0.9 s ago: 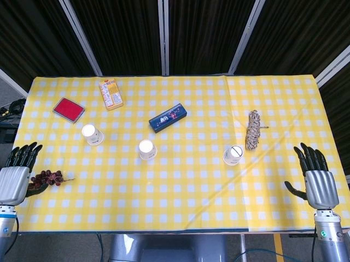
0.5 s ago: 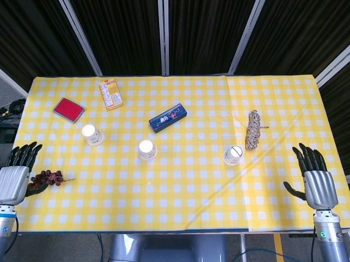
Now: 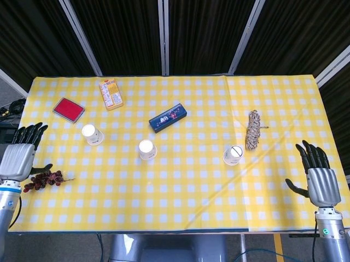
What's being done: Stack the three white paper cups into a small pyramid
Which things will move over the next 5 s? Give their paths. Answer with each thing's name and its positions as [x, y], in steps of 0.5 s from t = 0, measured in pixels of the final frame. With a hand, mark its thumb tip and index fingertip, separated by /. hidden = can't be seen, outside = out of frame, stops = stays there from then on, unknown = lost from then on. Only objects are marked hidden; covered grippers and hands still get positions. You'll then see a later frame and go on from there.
white paper cup: [92, 135] [92, 135] [93, 135] [93, 134] [105, 128] [141, 130] [160, 140] [167, 149] stops
left robot hand: [52, 165]/[48, 126] [66, 144]/[68, 117] [80, 140]/[84, 119] [86, 138]/[91, 122] [97, 132]/[103, 116] [132, 134]/[142, 117] [152, 144]/[163, 127] [160, 153]/[171, 136] [161, 154]/[174, 134] [155, 151]/[168, 125] [116, 156]/[122, 122]
right robot hand: [286, 179]/[296, 144] [288, 177]/[299, 143] [291, 176]/[303, 142] [292, 176]/[304, 142] [293, 175]/[306, 141] [294, 175]/[309, 140] [295, 175]/[310, 140] [296, 175]/[311, 140] [295, 175]/[310, 140] [296, 175]/[311, 141] [294, 175]/[308, 140]

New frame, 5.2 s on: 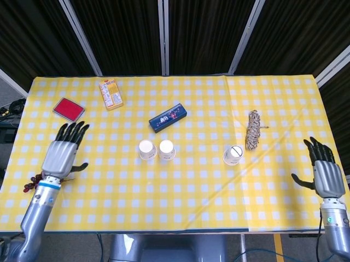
white paper cup with black line: [233, 155] [233, 155] [233, 155] [233, 155] [232, 156] [204, 147] [164, 143] [157, 144] stops
left robot hand: [87, 164]/[89, 125] [65, 172]/[61, 133] [64, 171]/[60, 132] [65, 171]/[60, 132] [65, 171]/[60, 132] [64, 171]/[59, 131] stops
right robot hand: [291, 174]/[304, 140] [254, 168]/[252, 138] [241, 160]/[238, 136] [239, 164]/[236, 142] [237, 161]/[236, 145] [209, 153]/[206, 136] [170, 150]/[165, 132] [163, 150]/[157, 133] [161, 150]/[156, 133] [162, 151]/[156, 131] [176, 145]/[170, 118]

